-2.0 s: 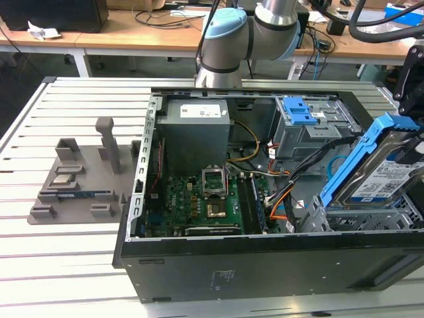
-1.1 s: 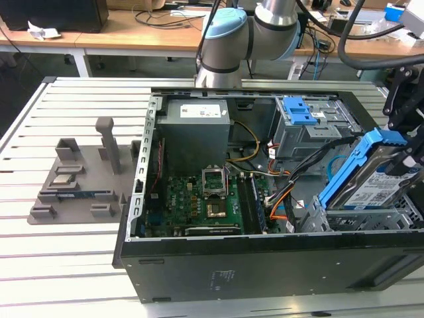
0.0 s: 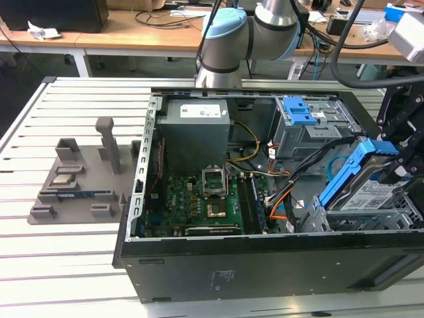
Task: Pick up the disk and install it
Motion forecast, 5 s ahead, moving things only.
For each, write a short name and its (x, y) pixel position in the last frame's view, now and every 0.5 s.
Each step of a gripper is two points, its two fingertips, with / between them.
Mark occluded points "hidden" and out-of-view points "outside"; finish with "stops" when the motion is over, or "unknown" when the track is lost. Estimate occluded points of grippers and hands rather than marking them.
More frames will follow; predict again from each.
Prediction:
hard disk in blue caddy: (360, 187) (357, 189) (356, 190) (355, 191) (352, 196) (341, 213) (336, 221) stops
black Robotiq gripper: (379, 172)/(385, 181) (377, 175)/(382, 184) (376, 176)/(381, 185) (374, 177)/(380, 186) (373, 177)/(379, 188) (369, 169)/(379, 189) (369, 169)/(378, 187) (370, 173)/(376, 184) (371, 177)/(374, 181) stops

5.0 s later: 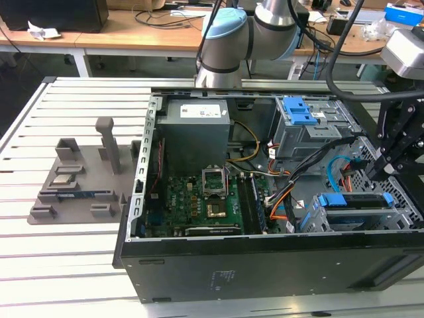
black Robotiq gripper: (371, 175)/(374, 179) (372, 172)/(376, 176) (374, 169)/(377, 172) (375, 165)/(378, 169) (376, 163)/(379, 166) (375, 160)/(378, 163) (374, 158)/(377, 162) (374, 157)/(376, 160) (373, 156)/(376, 159) stops

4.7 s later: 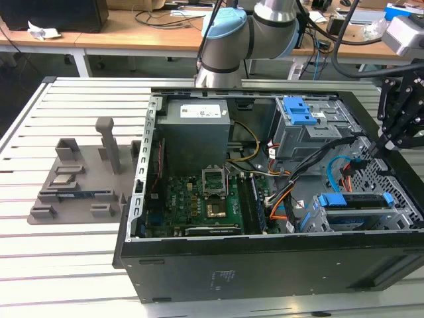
black Robotiq gripper: (372, 154)/(375, 158) (369, 155)/(371, 158) (364, 155)/(367, 158) (362, 155)/(365, 158) (361, 155)/(366, 160) (359, 153)/(366, 164) (356, 155)/(365, 168) (354, 158)/(363, 171) (354, 161)/(360, 170) (355, 163)/(357, 166) (355, 163)/(358, 167)

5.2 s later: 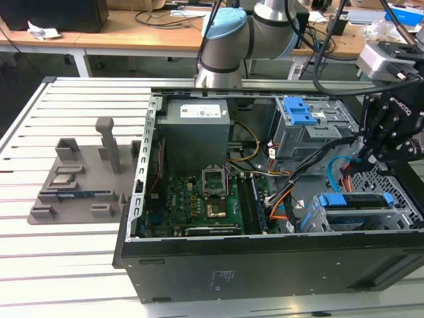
red and orange power cable with black connector: (348, 176) (352, 177) (356, 180) (359, 184) (362, 186) (364, 189) (366, 192) (370, 197) (373, 200) stops
black Robotiq gripper: (355, 164)/(358, 167) (359, 174)/(362, 177) (363, 182)/(366, 185) (366, 189)/(369, 192) (369, 193)/(372, 197) (373, 198)/(375, 201) (376, 202)/(378, 205) (378, 209)/(381, 213) (382, 216)/(385, 219) stops

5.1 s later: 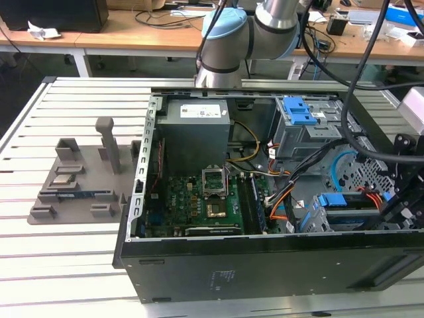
red and orange power cable with black connector: (374, 201) (370, 196) (366, 191) (361, 186) stops
black Robotiq gripper: (384, 217)/(386, 221) (379, 210)/(381, 213) (373, 202)/(376, 206) (368, 195)/(371, 198) stops

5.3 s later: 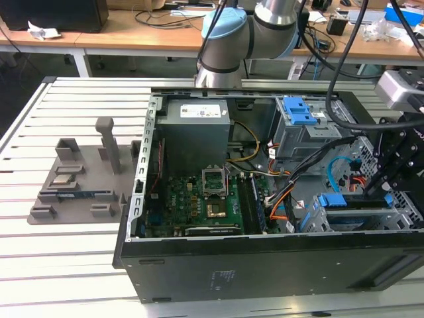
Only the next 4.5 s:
black Robotiq gripper: (367, 193)/(370, 197) (366, 194)/(369, 197) (366, 195)/(368, 198) (364, 190)/(370, 200) (372, 176)/(377, 183) (378, 170)/(382, 175) (380, 169)/(384, 174) (380, 169)/(384, 174) (376, 163)/(381, 171) (373, 158)/(379, 168)

